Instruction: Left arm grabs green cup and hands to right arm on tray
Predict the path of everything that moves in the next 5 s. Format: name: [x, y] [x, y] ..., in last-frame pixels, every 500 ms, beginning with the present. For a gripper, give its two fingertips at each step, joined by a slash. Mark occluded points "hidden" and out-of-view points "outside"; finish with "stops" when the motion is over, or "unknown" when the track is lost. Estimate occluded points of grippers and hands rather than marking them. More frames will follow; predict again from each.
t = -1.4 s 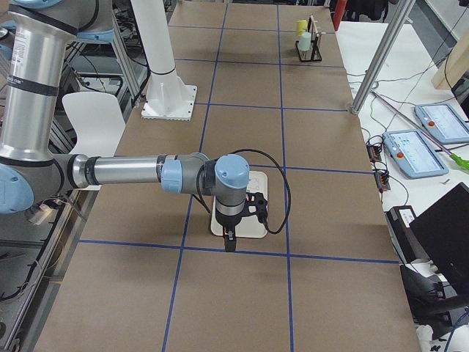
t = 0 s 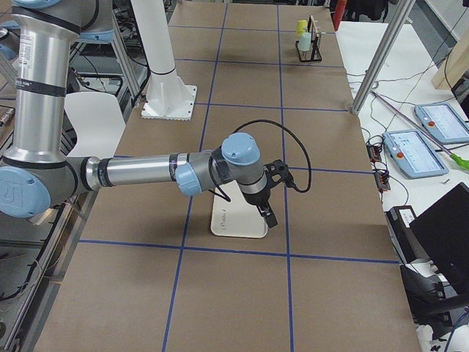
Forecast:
pale green cup: [305, 41] [305, 41] [305, 41] [305, 41] [305, 41] [305, 41] [305, 41] [305, 41] [305, 40] [304, 25] [302, 13]
robot's left gripper: outside outside outside/[286, 1] [298, 13]/[294, 19] [303, 23]/[299, 30] [304, 32]/[301, 40] [306, 33]/[303, 43] [305, 37]/[302, 45] [306, 37]/[303, 43] [307, 26]/[305, 32] [302, 7]/[299, 11]
robot's right gripper: [259, 203]/[271, 224] [264, 200]/[276, 221] [269, 177]/[280, 198] [277, 155]/[285, 176] [278, 149]/[285, 170] [278, 149]/[285, 170] [278, 149]/[285, 169] [278, 148]/[285, 169] [278, 148]/[285, 169] [278, 147]/[285, 168] [279, 144]/[287, 165]

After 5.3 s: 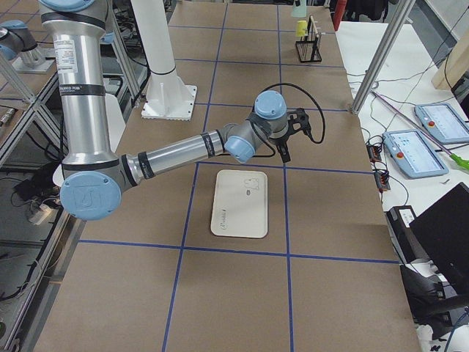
pale green cup: [299, 7] [291, 9] [283, 12] [274, 13] [264, 10] [254, 8] [249, 7] [248, 7] [246, 7] [248, 9] [250, 12]
robot's left gripper: [299, 5]/[297, 8] [289, 13]/[288, 12] [281, 14]/[281, 11] [274, 15]/[275, 9] [265, 10]/[266, 2] [254, 8]/outside [248, 12]/[248, 1] [244, 15]/[244, 3] [243, 14]/[243, 3] [244, 15]/[243, 3] [244, 14]/outside
robot's right gripper: [278, 137]/[285, 158] [282, 111]/[288, 132] [287, 71]/[291, 95] [269, 41]/[273, 64] [250, 15]/[254, 36] [243, 1]/[247, 21] outside/[247, 19] outside/[248, 17] outside/[248, 16] outside/[248, 9] [247, 4]/[248, 6]

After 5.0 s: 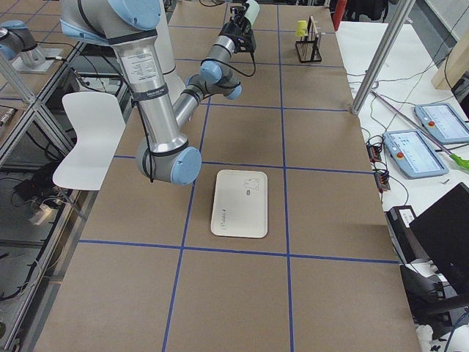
pale green cup: [250, 12] [255, 19] [268, 43] [281, 69] [278, 99] [269, 130] [260, 161] [252, 181] [247, 186] [242, 191] [239, 193]
robot's left gripper: [244, 14]/outside [246, 14]/outside [252, 22]/[250, 9] [264, 39]/[263, 33] [275, 36]/[273, 39] [276, 18]/[272, 25] [264, 8]/[262, 16] outside/[253, 4] outside/[245, 2] stops
robot's right gripper: [248, 5]/[248, 6] [252, 11]/[252, 12] [268, 29]/[268, 30] [284, 61]/[284, 62] [288, 94]/[288, 94] [273, 134]/[273, 134] [261, 156]/[261, 157] [253, 174]/[253, 175] [243, 188]/[243, 188] [236, 187]/[236, 187] [240, 184]/[241, 189]

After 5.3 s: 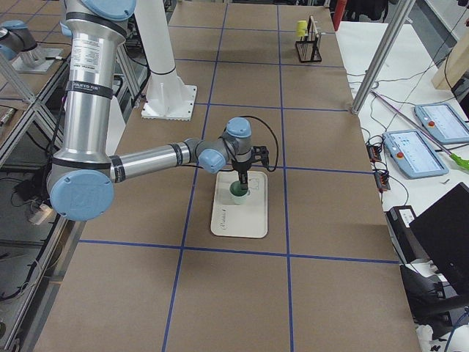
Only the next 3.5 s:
robot's right gripper: [243, 178]/[244, 189] [247, 165]/[250, 183] [251, 177]/[257, 197] [238, 222]/[245, 247] [223, 239]/[226, 266] [222, 244]/[225, 271] stops

